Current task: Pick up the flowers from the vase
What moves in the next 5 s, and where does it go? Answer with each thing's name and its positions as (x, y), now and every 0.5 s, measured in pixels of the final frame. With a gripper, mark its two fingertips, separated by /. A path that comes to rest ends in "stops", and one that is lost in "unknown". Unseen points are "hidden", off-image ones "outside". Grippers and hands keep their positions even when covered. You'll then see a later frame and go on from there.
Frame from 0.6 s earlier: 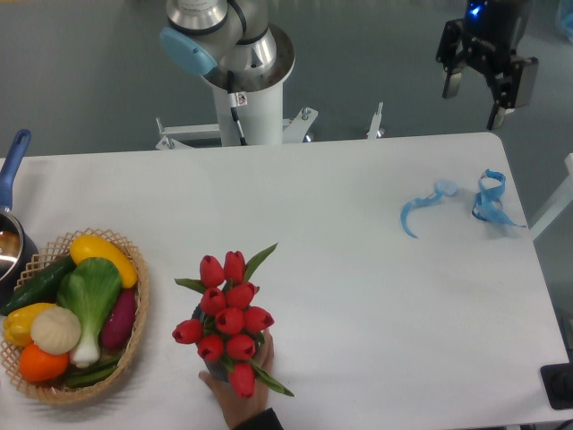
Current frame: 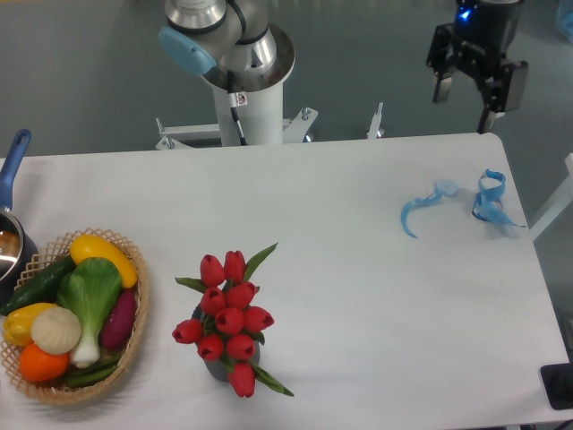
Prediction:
red tulip bouquet: (229, 321) (229, 321) (229, 321) (229, 321) (229, 321) (229, 321) (229, 321) (228, 323) (226, 318) (225, 311) (235, 297)
gripper: (488, 127)/(446, 100) (445, 153)/(389, 129) (348, 218)/(299, 188) (286, 281)/(244, 243) (268, 309)/(226, 270) (265, 329)/(222, 287) (261, 340)/(220, 298) (249, 355)/(210, 312) (234, 348)/(212, 322) (233, 340)/(216, 322) (224, 319)/(205, 301)

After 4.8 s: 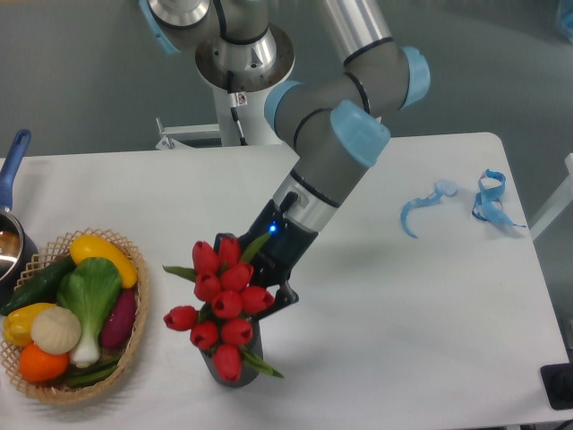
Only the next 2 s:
red tulip bouquet: (224, 306) (257, 279) (290, 252) (351, 239) (406, 241)
gripper: (227, 331)/(210, 313) (234, 294)/(212, 275) (267, 284)/(240, 265) (335, 271)/(304, 255) (419, 276)/(388, 263)

